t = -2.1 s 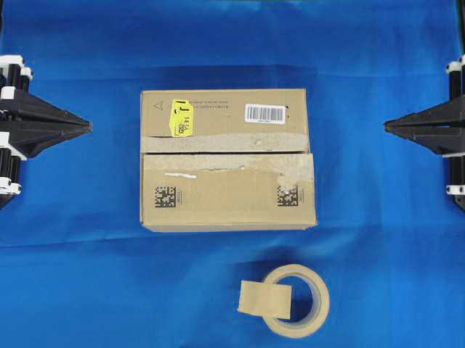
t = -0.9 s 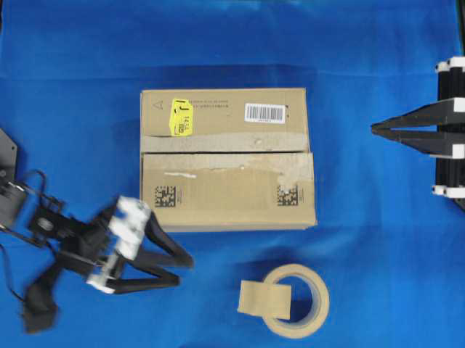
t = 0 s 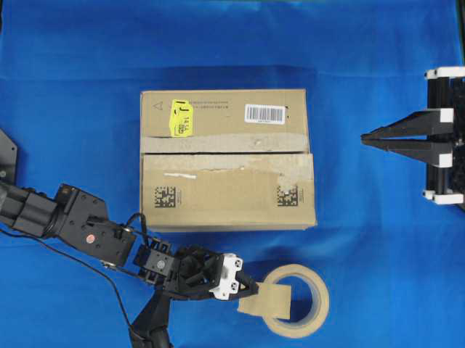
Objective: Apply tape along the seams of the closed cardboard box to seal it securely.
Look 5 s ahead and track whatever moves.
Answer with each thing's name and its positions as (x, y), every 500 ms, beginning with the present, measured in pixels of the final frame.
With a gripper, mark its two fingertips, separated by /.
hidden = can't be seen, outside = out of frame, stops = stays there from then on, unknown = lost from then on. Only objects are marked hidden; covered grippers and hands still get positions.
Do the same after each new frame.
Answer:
beige masking tape piece: (264, 299) (264, 299) (263, 304) (261, 260) (259, 205) (255, 160) (245, 158) (235, 157) (230, 157) stops
robot's left gripper: (262, 298)/(241, 298) (251, 298)/(249, 298) (253, 303)/(251, 303) (270, 284)/(268, 284) (264, 190)/(262, 191) (248, 154)/(246, 156) (233, 159)/(231, 161) (221, 155)/(219, 156) (215, 157)/(213, 159) (216, 155)/(214, 156) (215, 152)/(213, 154)
robot's right gripper: (381, 146)/(380, 139) (378, 150)/(377, 143) (376, 153)/(375, 146) (377, 159)/(376, 152) (370, 161)/(369, 154) (364, 162)/(363, 155) (360, 162)/(359, 155) (349, 164)/(348, 157) (316, 167)/(315, 160) (274, 149)/(274, 143) (259, 168)/(259, 135)

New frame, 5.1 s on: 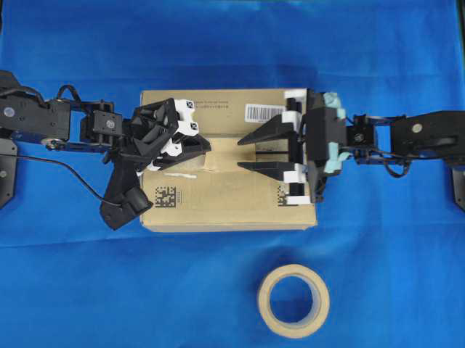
robot's left gripper: (216, 152)/(214, 153) (216, 152)/(214, 153) (223, 147)/(219, 150) (229, 139)/(208, 155) (227, 141)/(202, 156) (224, 142)/(198, 156) (221, 140)/(195, 154) (221, 138)/(194, 153) (220, 130)/(204, 156) (226, 142)/(226, 145) (235, 148)/(235, 151)
robot's right gripper: (256, 168)/(256, 139) (245, 164)/(247, 138) (245, 164)/(247, 138) (246, 164)/(247, 138) (246, 164)/(247, 138) (246, 166)/(247, 139) (246, 165)/(247, 139) (245, 165)/(247, 139) (255, 164)/(256, 138) (250, 125)/(251, 120) (231, 141)/(231, 136)

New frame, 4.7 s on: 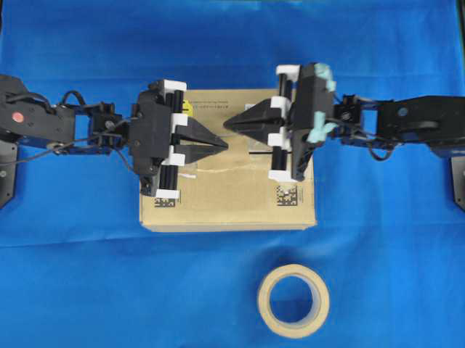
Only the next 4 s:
robot's left gripper: (232, 144)/(232, 148) (235, 150)/(234, 153) (217, 147)/(216, 150) (215, 149)/(215, 152) (243, 150)/(243, 153) (238, 166)/(237, 169) (218, 164)/(217, 167) (208, 173)/(208, 176) (176, 147)/(176, 151)
robot's right gripper: (241, 130)/(241, 124) (231, 145)/(231, 140) (244, 152)/(244, 147) (262, 151)/(262, 146) (239, 142)/(240, 136) (235, 157)/(235, 152) (246, 165)/(246, 160) (273, 176)/(274, 171) (312, 154)/(312, 148)

